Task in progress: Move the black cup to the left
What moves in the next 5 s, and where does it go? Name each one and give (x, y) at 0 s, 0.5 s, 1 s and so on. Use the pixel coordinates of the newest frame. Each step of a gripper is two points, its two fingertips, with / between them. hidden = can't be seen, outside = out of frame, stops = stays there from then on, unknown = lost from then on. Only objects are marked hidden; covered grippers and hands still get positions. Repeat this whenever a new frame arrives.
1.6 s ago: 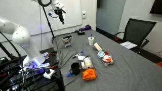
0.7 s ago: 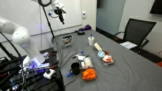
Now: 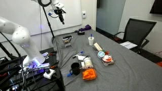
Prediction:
gripper: (64, 24)/(63, 20) (64, 24)/(63, 20) (66, 24)/(64, 21) (68, 29)/(65, 26) (69, 34)/(63, 32) (69, 34)/(63, 32) (69, 36)/(63, 34) (70, 45)/(65, 41) (73, 54)/(67, 50) (73, 63)/(67, 58) (73, 68)/(66, 64)

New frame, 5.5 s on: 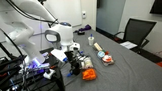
black cup: (75, 69) (75, 69) (75, 69) (75, 69) (75, 69) (75, 69) (75, 69) (75, 68) (75, 66) (75, 64) (73, 58)
gripper: (73, 68)/(67, 64) (72, 68)/(66, 64) (73, 71)/(66, 66) (73, 73)/(67, 68) (74, 74)/(68, 69) (75, 75)/(69, 70) (76, 76)/(70, 71) (74, 75)/(71, 73) (73, 74)/(72, 73) (72, 71)/(71, 70) (71, 64)/(70, 63)

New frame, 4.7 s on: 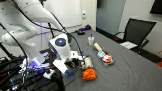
black cup: (74, 62) (72, 55) (71, 54) (72, 53) (73, 49) (75, 47) (76, 46) (77, 45) (78, 43) (79, 41) (79, 41)
gripper: (72, 68)/(70, 68) (71, 60)/(69, 60) (70, 60)/(69, 59) (70, 59)/(69, 59) (72, 55)/(71, 54) (73, 50)/(72, 50) (73, 51)/(73, 50) (75, 49)/(75, 49) (77, 47)/(76, 46) (77, 45)/(76, 44) (77, 45)/(76, 44)

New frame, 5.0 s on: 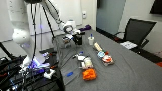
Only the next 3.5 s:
gripper: (77, 45)/(76, 44) (76, 46)/(76, 45) (77, 45)/(76, 45) (78, 44)/(77, 44) (79, 44)/(78, 43) (79, 44)/(78, 43) (82, 44)/(78, 43) (81, 43)/(77, 42)

